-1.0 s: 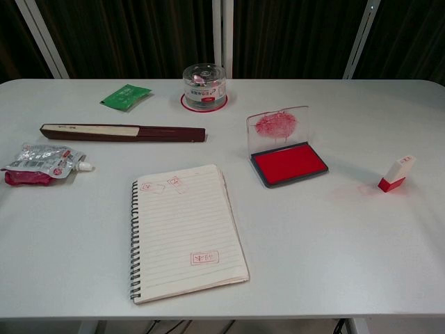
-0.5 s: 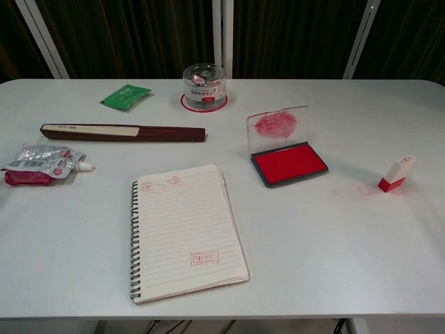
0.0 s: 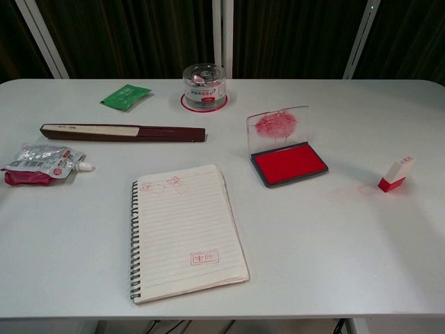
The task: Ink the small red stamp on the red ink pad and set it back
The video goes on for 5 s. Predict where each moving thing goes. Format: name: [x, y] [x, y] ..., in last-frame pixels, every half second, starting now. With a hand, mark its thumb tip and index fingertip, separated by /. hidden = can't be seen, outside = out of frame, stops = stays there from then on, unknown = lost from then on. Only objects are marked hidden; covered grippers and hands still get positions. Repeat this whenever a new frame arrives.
small white and red stamp: [396, 174] [396, 174] [396, 174] [396, 174] [396, 173] [395, 172] [394, 171] [384, 162] [350, 150] [317, 149] [311, 149]
grey robot hand with black fingers: outside [444, 143]/[422, 81] [444, 170]/[401, 125] [412, 178]/[385, 147] [400, 179]/[384, 158] [398, 175]/[387, 161] [397, 174]/[389, 163] [387, 165]/[380, 154] [352, 152]/[345, 141] [318, 151]/[310, 140] [310, 150]/[303, 139]

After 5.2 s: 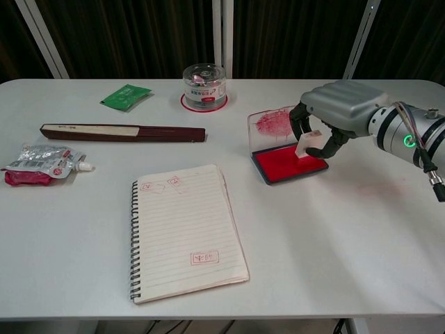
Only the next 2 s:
small white and red stamp: [308, 148] [359, 157] [382, 172] [379, 175] [377, 174]
grey robot hand with black fingers: [307, 150]/[300, 139] [360, 160]/[353, 149] [383, 175]/[375, 164] [382, 177]/[364, 160] [400, 176]/[360, 131]

